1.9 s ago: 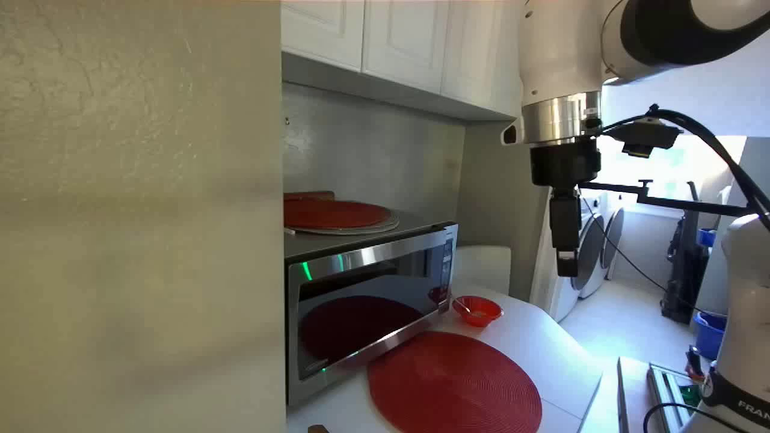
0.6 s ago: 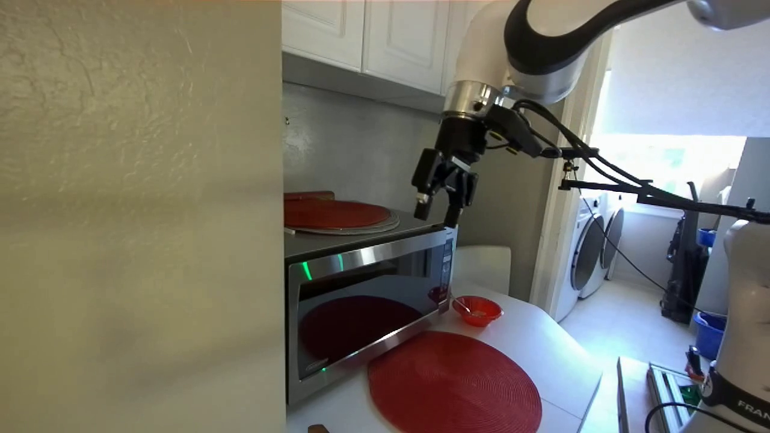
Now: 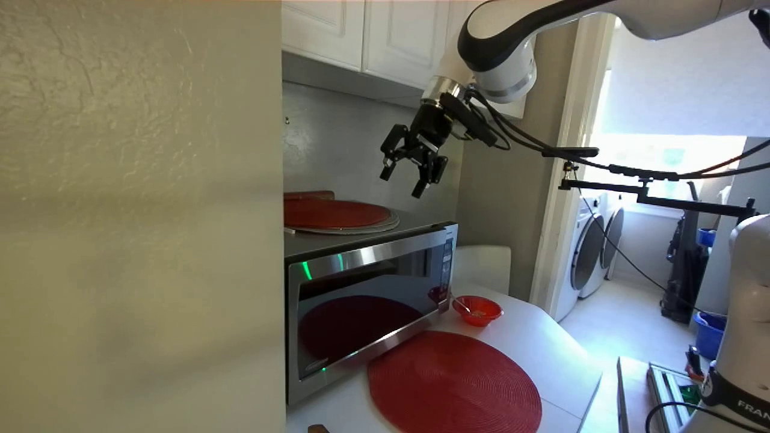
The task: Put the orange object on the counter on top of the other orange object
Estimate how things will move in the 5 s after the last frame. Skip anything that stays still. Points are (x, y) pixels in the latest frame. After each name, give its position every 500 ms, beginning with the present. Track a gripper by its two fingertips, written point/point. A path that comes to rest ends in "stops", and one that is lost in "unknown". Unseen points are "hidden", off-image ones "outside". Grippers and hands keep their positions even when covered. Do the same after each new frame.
gripper: (415, 196)/(386, 180) (417, 190)/(390, 175) (420, 190)/(394, 181) (417, 193)/(390, 184) (398, 201)/(372, 188) (384, 197)/(360, 180) (377, 201)/(354, 187) stops

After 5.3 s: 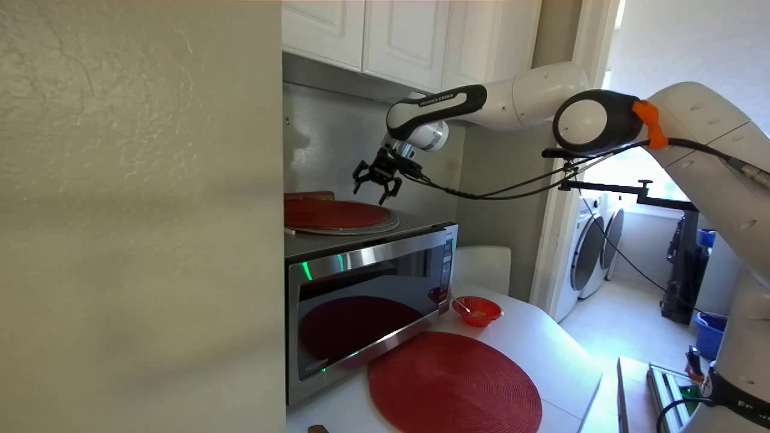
round orange-red placemat: (330, 213) (330, 213) (330, 213) (327, 213) (326, 213) (322, 213) (319, 214) (318, 214) (319, 214) (331, 215) (362, 220)
gripper: (380, 203)/(357, 193) (380, 205)/(356, 196) (379, 206)/(354, 197) (375, 206)/(350, 198) (375, 207)/(350, 198) (371, 208)/(356, 202) (367, 209)/(360, 206) (364, 208)/(362, 207) (364, 207)/(362, 206) (384, 199)/(382, 199) (433, 204)/(431, 204)

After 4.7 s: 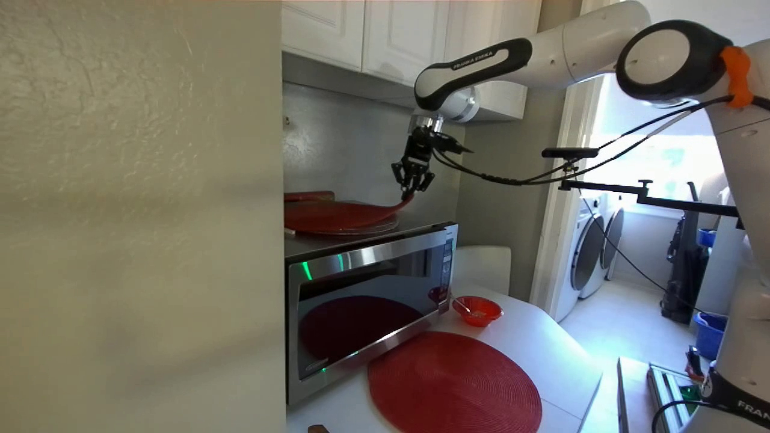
round orange-red placemat: (340, 215) (381, 224) (435, 265) (490, 309) (527, 342) (515, 349) (523, 356) (513, 351) (477, 330) (458, 317) (454, 338)
gripper: (408, 201)/(406, 200) (451, 210)/(449, 210) (490, 228)/(489, 228) (506, 247)/(505, 247) (481, 267)/(479, 267) (469, 282)/(468, 282) (482, 301)/(480, 301) (458, 275)/(456, 274) (429, 218)/(427, 216) (426, 211)/(424, 209) (437, 243)/(434, 241)

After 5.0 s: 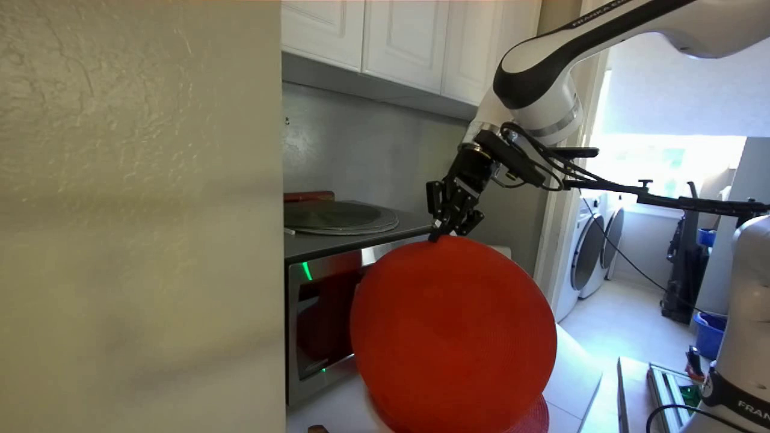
round orange-red placemat: (454, 338) (455, 344) (453, 333) (439, 303) (427, 300) (417, 305) (413, 293) (410, 302) (407, 324) (418, 363) (423, 362)
gripper: (437, 243)/(434, 241) (438, 253)/(435, 251) (422, 231)/(420, 230) (409, 210)/(407, 208) (398, 204)/(395, 202) (394, 203)/(391, 201) (395, 188)/(392, 186) (395, 184)/(392, 182) (398, 189)/(394, 187) (427, 274)/(424, 272) (436, 277)/(434, 276)

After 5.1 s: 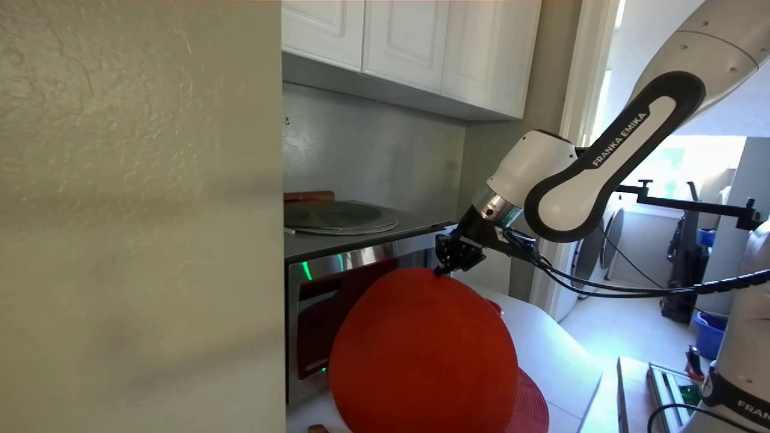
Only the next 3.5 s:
round orange-red placemat: (423, 362) (442, 352) (461, 361) (475, 374) (486, 385) (485, 378) (493, 379) (493, 379)
round orange-red placemat: (460, 392) (460, 392) (462, 393) (463, 394) (463, 395) (465, 394) (479, 392) (479, 392)
gripper: (438, 274)/(436, 274) (456, 262)/(454, 262) (482, 286)/(480, 287) (498, 303)/(496, 304) (510, 319)/(507, 320) (500, 303)/(498, 304) (498, 291)/(488, 299) (476, 260)/(454, 278)

